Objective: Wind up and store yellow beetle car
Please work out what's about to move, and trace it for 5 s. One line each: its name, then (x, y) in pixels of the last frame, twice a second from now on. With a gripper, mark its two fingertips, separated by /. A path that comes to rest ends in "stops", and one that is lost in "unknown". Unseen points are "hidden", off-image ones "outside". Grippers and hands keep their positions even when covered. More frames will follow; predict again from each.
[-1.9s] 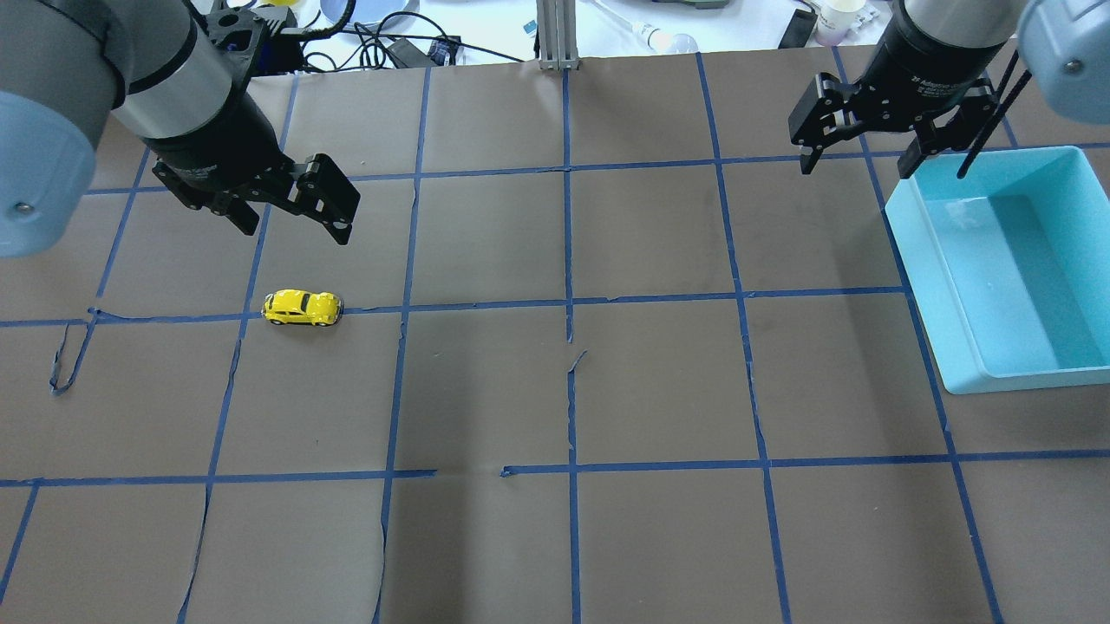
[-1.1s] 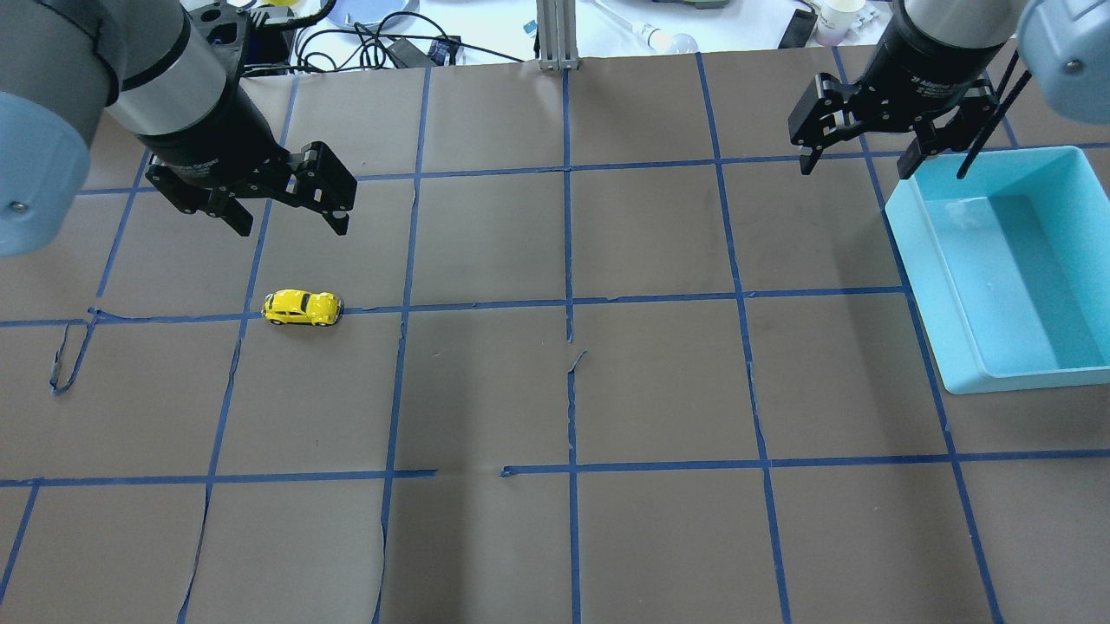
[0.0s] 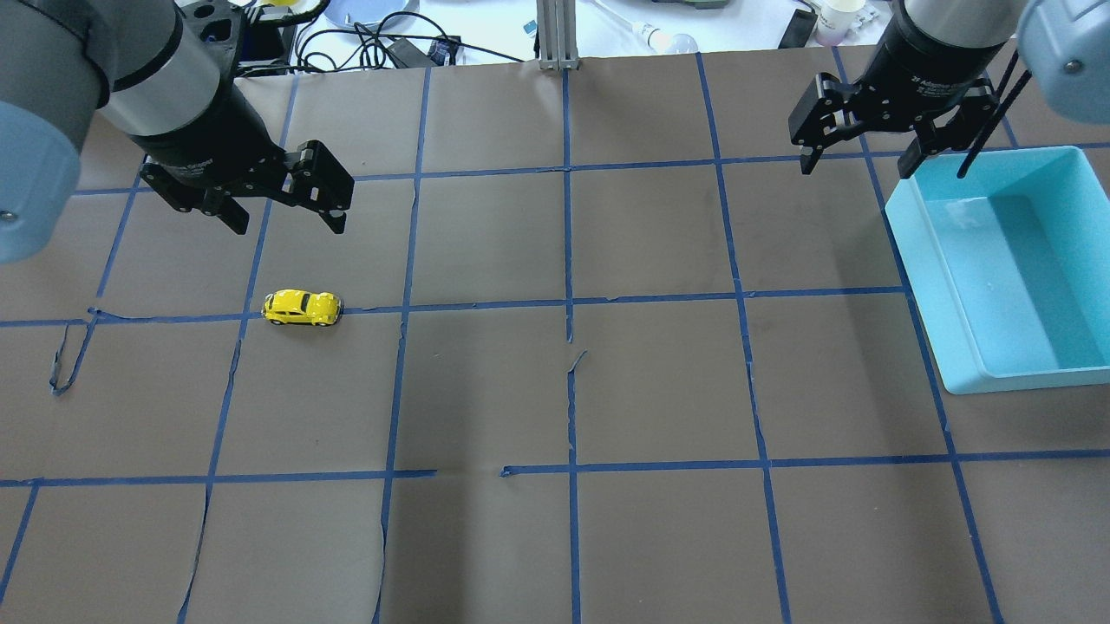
robot's left gripper: (250, 225)/(339, 223) (252, 229)/(340, 228) (250, 230)/(338, 229) (226, 223)/(308, 246) (232, 244)/(283, 285) (278, 254)/(288, 308) (294, 257)/(282, 309) (288, 268)/(277, 317) (295, 272)/(287, 319) (306, 278)/(300, 321) (307, 287)/(303, 317)
robot's right gripper: (807, 167)/(898, 171) (806, 167)/(896, 171) (802, 156)/(891, 161) (804, 158)/(894, 162) (793, 168)/(882, 171) (767, 181)/(856, 182) (762, 201)/(850, 201) (768, 201)/(856, 201) (773, 219)/(863, 219) (780, 227)/(871, 225) (785, 225)/(877, 221)

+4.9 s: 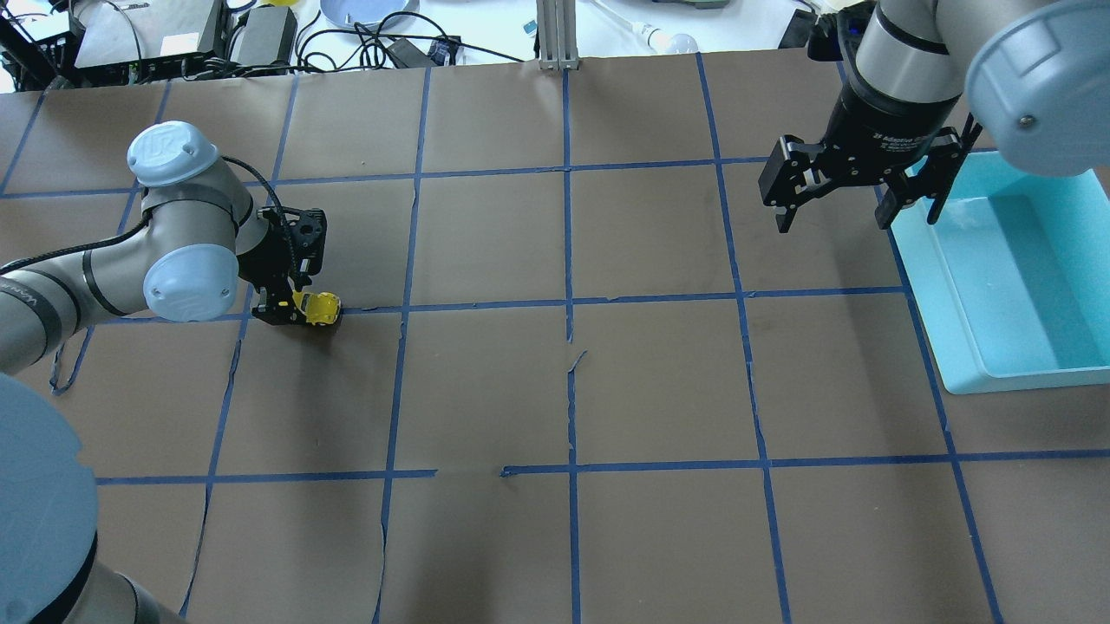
yellow beetle toy car: (302, 309) (299, 306) (290, 305) (271, 308) (253, 311) (246, 313) (277, 311) (417, 297) (547, 284) (606, 278) (617, 277)
robot's left gripper: (307, 285)/(302, 318) (308, 292)/(304, 316) (299, 294)/(296, 317) (277, 296)/(274, 320) (255, 300)/(252, 323) (244, 302)/(242, 326) (239, 285)/(234, 335) (239, 284)/(234, 334) (238, 283)/(233, 333) (235, 280)/(231, 331) (235, 259)/(244, 309)

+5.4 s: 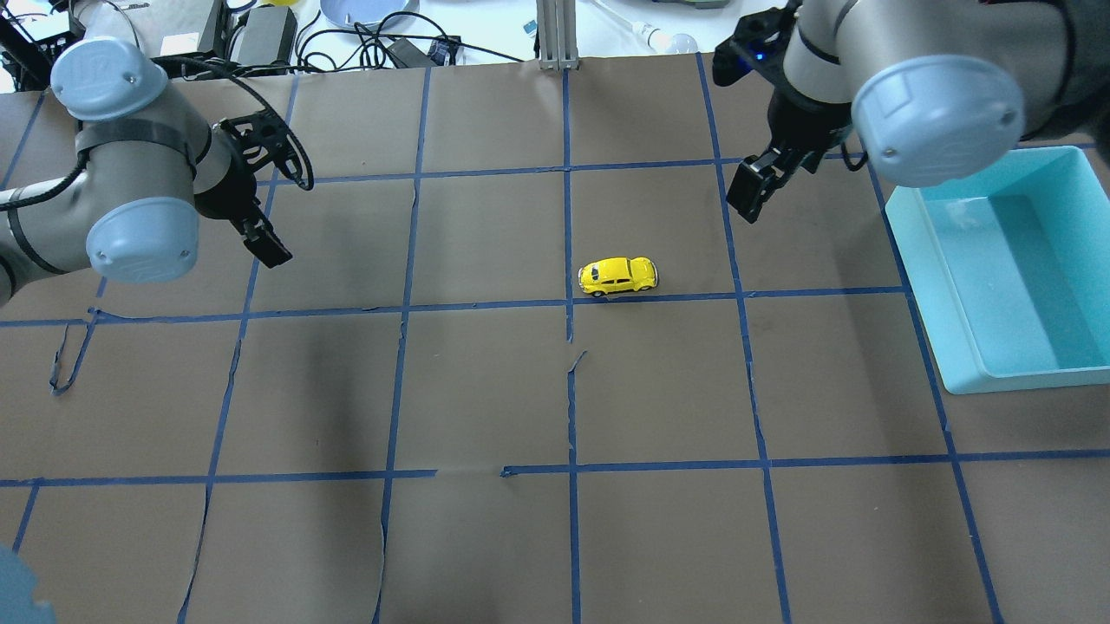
yellow beetle toy car: (617, 277) (617, 277) (617, 277) (617, 277) (617, 277) (617, 278) (616, 280) (622, 272) (699, 212) (873, 176) (998, 188)
robot's left gripper: (254, 211)/(283, 260) (267, 206)/(326, 237) (240, 215)/(321, 224) (214, 207)/(303, 208) (211, 220)/(301, 216) (206, 222)/(297, 217) (203, 219)/(295, 215) stops
robot's right gripper: (747, 216)/(803, 171) (664, 254)/(695, 199) (642, 273)/(655, 217) (627, 292)/(637, 241) (623, 300)/(631, 251) (616, 302)/(625, 254) (615, 307)/(623, 267) (625, 285)/(630, 260) (707, 217)/(715, 191) (883, 179)/(887, 151) (1021, 201)/(1013, 172)

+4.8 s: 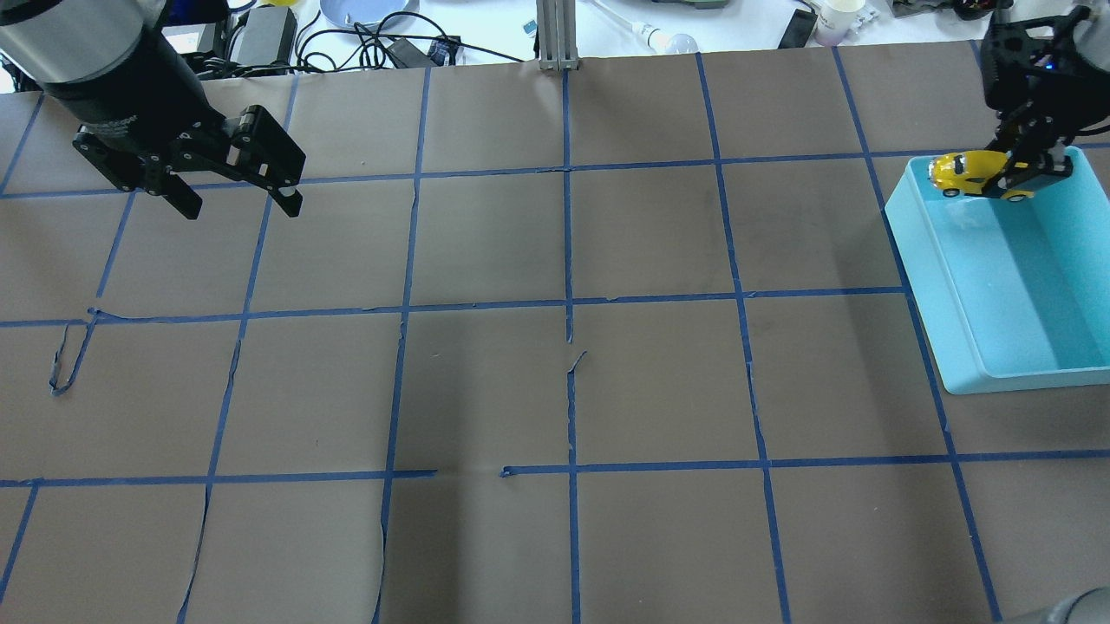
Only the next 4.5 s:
yellow beetle toy car: (982, 175) (1023, 208) (1013, 251) (1005, 274) (999, 291) stops
robot's right gripper: (988, 189)/(985, 160) (1045, 226)/(1033, 199) (1033, 263)/(1017, 238) (1022, 289)/(1006, 265) (1043, 288)/(1022, 243) (1087, 257)/(1098, 203) (1008, 219)/(1081, 189) (854, 192)/(946, 177) (774, 202)/(868, 201) (774, 211)/(869, 212)

